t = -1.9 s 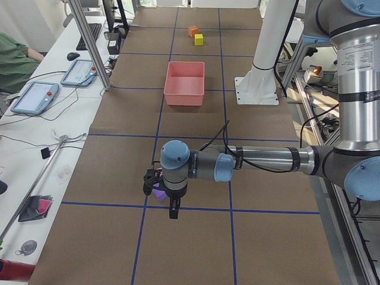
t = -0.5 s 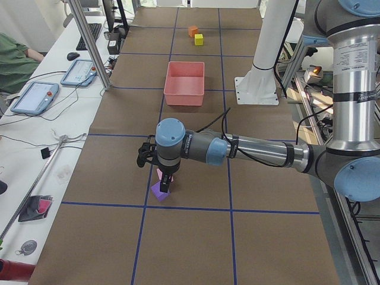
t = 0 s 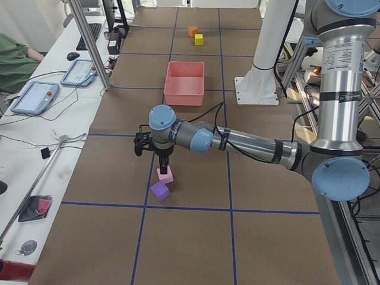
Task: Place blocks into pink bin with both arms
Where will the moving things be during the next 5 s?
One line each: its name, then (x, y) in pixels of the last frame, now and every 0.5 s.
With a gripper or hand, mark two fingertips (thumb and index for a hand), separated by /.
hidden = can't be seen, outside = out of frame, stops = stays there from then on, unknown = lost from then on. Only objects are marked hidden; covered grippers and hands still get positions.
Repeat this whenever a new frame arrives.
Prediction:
pink block: (165, 175) (165, 175) (165, 175) (165, 175) (165, 175) (164, 171) (163, 166) (162, 160) (157, 125) (159, 99) (167, 82)
robot's left gripper: (164, 172)/(165, 153) (170, 166)/(168, 150) (170, 177)/(169, 161) (171, 178)/(169, 162) (172, 179)/(170, 164) (168, 181)/(166, 166) (167, 181)/(166, 169) (164, 167)/(163, 157) (156, 130)/(155, 122) (162, 95)/(159, 88) (171, 78)/(167, 72)
robot's right gripper: (189, 5)/(188, 0) (191, 6)/(190, 2) (191, 6)/(190, 2) (190, 6)/(189, 2) (190, 6)/(189, 2) (190, 6)/(189, 2) (190, 6)/(189, 2) (188, 6)/(187, 1) (187, 8)/(186, 5) (188, 21)/(188, 18) (193, 31)/(192, 27)

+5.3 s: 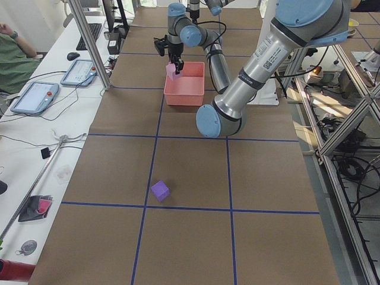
pink block: (173, 71) (177, 69) (181, 68) (185, 66) (185, 70) (185, 74) (185, 78) stops
yellow block: hidden hidden hidden hidden hidden hidden hidden hidden (186, 29) (185, 36) (187, 49)
robot's left gripper: (177, 75)/(173, 69) (183, 72)/(179, 66) (189, 68)/(185, 63) (189, 69)/(185, 64) (189, 71)/(185, 66) (190, 71)/(184, 62) (187, 68)/(182, 59) (172, 77)/(171, 68) (156, 113)/(160, 101) (144, 148)/(155, 136) (141, 171)/(155, 158)
robot's right gripper: (196, 36)/(194, 31) (197, 39)/(196, 34) (198, 40)/(197, 35) (199, 41)/(198, 36) (199, 42)/(198, 38) (199, 42)/(198, 39) (197, 35)/(196, 32) (190, 30)/(189, 27) (186, 30)/(185, 27) (185, 38)/(184, 35) (188, 52)/(187, 48)

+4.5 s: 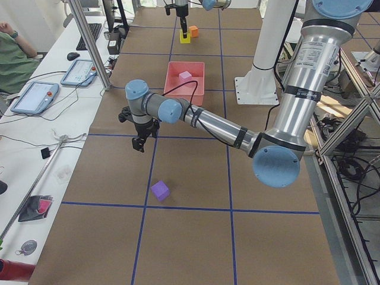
yellow block: (185, 37) (187, 50) (190, 63) (191, 68) (191, 71) (192, 74) (191, 88) (192, 90) stops
robot's left gripper: (143, 150)/(155, 137) (141, 172)/(155, 160) (143, 186)/(157, 173) (146, 193)/(160, 180) (146, 197)/(159, 183) (145, 198)/(157, 183) (146, 198)/(158, 183) (154, 196)/(164, 181) (155, 195)/(166, 180) stops
robot's right gripper: (185, 39)/(184, 35) (188, 53)/(187, 49) (190, 67)/(189, 62) (191, 72)/(190, 67) (190, 73)/(189, 68) (192, 77)/(191, 72) (189, 81)/(189, 74) (189, 81)/(189, 74) (189, 81)/(189, 74) (188, 79)/(188, 72) (183, 60)/(183, 54)

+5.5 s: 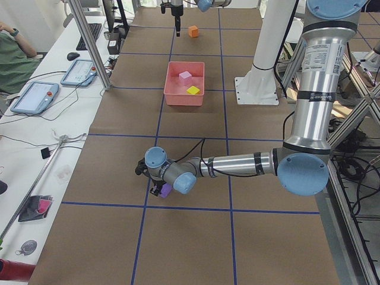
purple block: (164, 189) (162, 168) (162, 140) (164, 100) (171, 71) (178, 60) (181, 59) (184, 58) (185, 62) (186, 71) (186, 79)
robot's left gripper: (159, 193)/(166, 183) (157, 179)/(162, 169) (158, 141)/(163, 131) (159, 99)/(162, 91) (172, 73)/(172, 65) (179, 64)/(179, 56) (180, 62)/(180, 55) (185, 62)/(184, 55) (186, 66)/(185, 59) (184, 67)/(183, 57) (181, 66)/(181, 55)
robot's right gripper: (179, 37)/(178, 31) (181, 24)/(178, 18) (185, 19)/(181, 13) (186, 24)/(182, 19) (190, 26)/(186, 22) (193, 30)/(189, 26) (194, 32)/(190, 28) (195, 34)/(192, 29) (195, 34)/(192, 29) (194, 34)/(191, 31) (190, 27)/(187, 24)

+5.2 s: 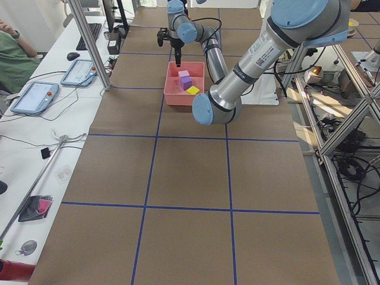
orange block: hidden (188, 31) (194, 47) (198, 61) hidden hidden hidden hidden (197, 80) stops
human hand on the left: outside outside outside outside outside outside (10, 33)/(16, 37) (14, 40)/(21, 42) (18, 46)/(25, 48) (18, 48)/(25, 50) (16, 47)/(22, 50)
human hand on the right: (1, 25)/(0, 21) (3, 21)/(2, 16) (4, 18)/(5, 14) (5, 17)/(7, 12) (5, 17)/(8, 13) (6, 18)/(8, 13) (9, 20)/(11, 15) (14, 23)/(17, 19) (20, 26)/(23, 22) stops
robot's left gripper: (178, 68)/(179, 57) (165, 92)/(170, 81) (157, 110)/(165, 99) (157, 117)/(164, 105) (155, 119)/(163, 107) (155, 120)/(162, 108) (155, 121)/(162, 109) (155, 129)/(161, 117) (153, 149)/(158, 135) (149, 185)/(158, 168) (153, 219)/(162, 197)
robot's right gripper: (187, 24)/(184, 20) (184, 28)/(183, 24) (191, 50)/(191, 46) (197, 61)/(197, 57) (194, 64)/(195, 60) (191, 66)/(191, 61) (189, 59)/(190, 53) (180, 35)/(181, 28) (180, 9)/(178, 3) (185, 2)/outside (188, 4)/outside

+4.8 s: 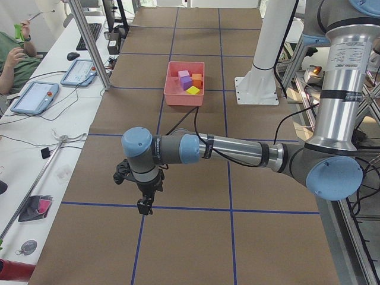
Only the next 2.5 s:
human hand on the left: (17, 48)/(23, 50) (14, 44)/(21, 50) (13, 44)/(19, 50) (11, 43)/(17, 50) (8, 43)/(14, 49) (7, 42)/(12, 48)
robot's left gripper: (150, 213)/(160, 192) (155, 220)/(162, 198) (154, 214)/(158, 191) (154, 212)/(159, 190) (158, 213)/(162, 192) (158, 214)/(162, 192)
robot's right gripper: (187, 3)/outside (191, 6)/(190, 1) stops

